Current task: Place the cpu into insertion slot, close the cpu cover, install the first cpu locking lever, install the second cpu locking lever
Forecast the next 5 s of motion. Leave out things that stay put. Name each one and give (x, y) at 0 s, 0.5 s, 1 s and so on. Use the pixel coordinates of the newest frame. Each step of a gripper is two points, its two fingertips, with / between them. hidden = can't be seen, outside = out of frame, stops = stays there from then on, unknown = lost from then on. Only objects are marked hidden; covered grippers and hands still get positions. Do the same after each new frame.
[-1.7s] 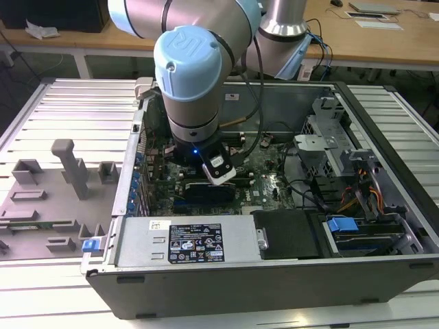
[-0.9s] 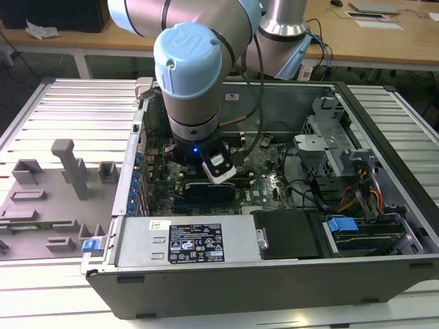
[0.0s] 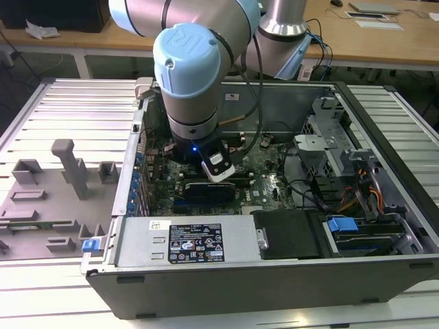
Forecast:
metal cpu locking lever: hidden hidden hidden hidden (204, 164) (204, 164) (208, 165) (211, 166) (215, 168) stops
gripper: (200, 168)/(200, 168) (200, 167)/(200, 167) (200, 168)/(200, 168) (200, 164)/(200, 164) (200, 159)/(200, 159) (202, 161)/(202, 161) (213, 162)/(213, 162) (216, 163)/(216, 163) (223, 163)/(222, 163) (222, 154)/(222, 154) (222, 152)/(222, 152)

